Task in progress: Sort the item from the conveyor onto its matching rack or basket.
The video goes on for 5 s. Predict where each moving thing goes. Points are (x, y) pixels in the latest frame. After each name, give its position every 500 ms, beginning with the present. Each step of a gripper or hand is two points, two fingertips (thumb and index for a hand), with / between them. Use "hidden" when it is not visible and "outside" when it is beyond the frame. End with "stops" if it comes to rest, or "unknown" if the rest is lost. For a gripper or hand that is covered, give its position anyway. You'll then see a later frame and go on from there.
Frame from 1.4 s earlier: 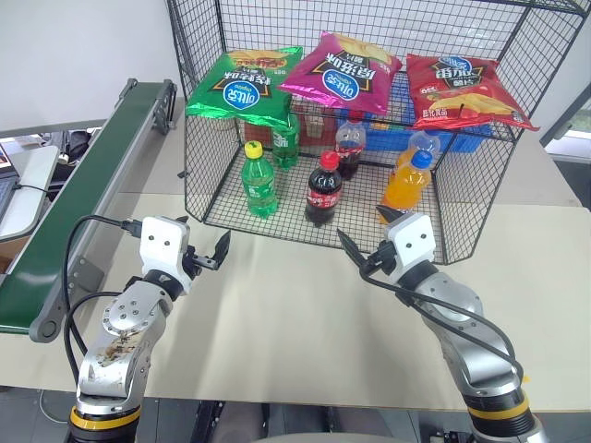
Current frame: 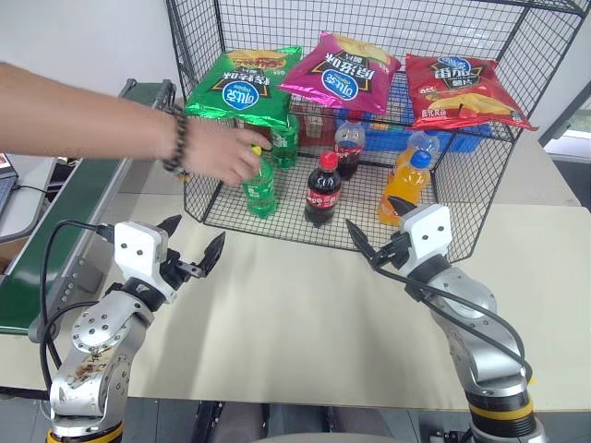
green soda bottle with yellow cap: (260, 182) (126, 46) (124, 64) (114, 80) (100, 99) (79, 126) (52, 160) (26, 207) (13, 249) (67, 190) (227, 181)
left gripper: (182, 215)/(224, 232) (177, 221)/(221, 236) (145, 222)/(193, 233) (125, 223)/(173, 228) (36, 223)/(85, 222) (0, 223)/(42, 220) (0, 222)/(34, 218) (0, 219)/(35, 216) (0, 225)/(23, 225) (66, 180)/(110, 186) (218, 175)/(259, 186)
right gripper: (345, 219)/(388, 197) (342, 221)/(382, 197) (328, 222)/(366, 196) (321, 224)/(356, 194) (261, 201)/(283, 154) (231, 184)/(247, 126) (224, 173)/(241, 112) (227, 169)/(245, 109) (233, 171)/(251, 110) (248, 166)/(267, 111) (295, 236)/(318, 193)
human hand: (253, 153)/(272, 147) outside (103, 40)/(117, 37) (70, 5)/(100, 3) outside outside outside outside outside outside outside

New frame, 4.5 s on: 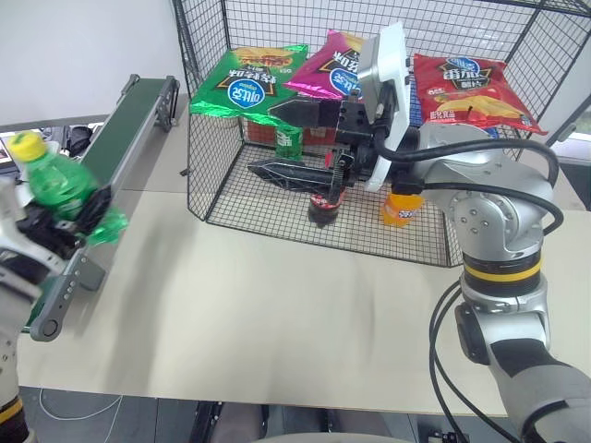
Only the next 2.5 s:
green soda bottle with yellow cap: (67, 190) (227, 181) (257, 176) (264, 177) stops
left gripper: (66, 180)/(110, 186) (218, 175)/(259, 186) (246, 173)/(282, 179) (242, 175)/(277, 184) (230, 177)/(264, 192) (218, 186)/(251, 205)
right gripper: (248, 166)/(267, 111) (295, 236)/(318, 193) (283, 221)/(315, 187) (284, 215)/(317, 183) (288, 211)/(320, 181) (295, 209)/(328, 178)

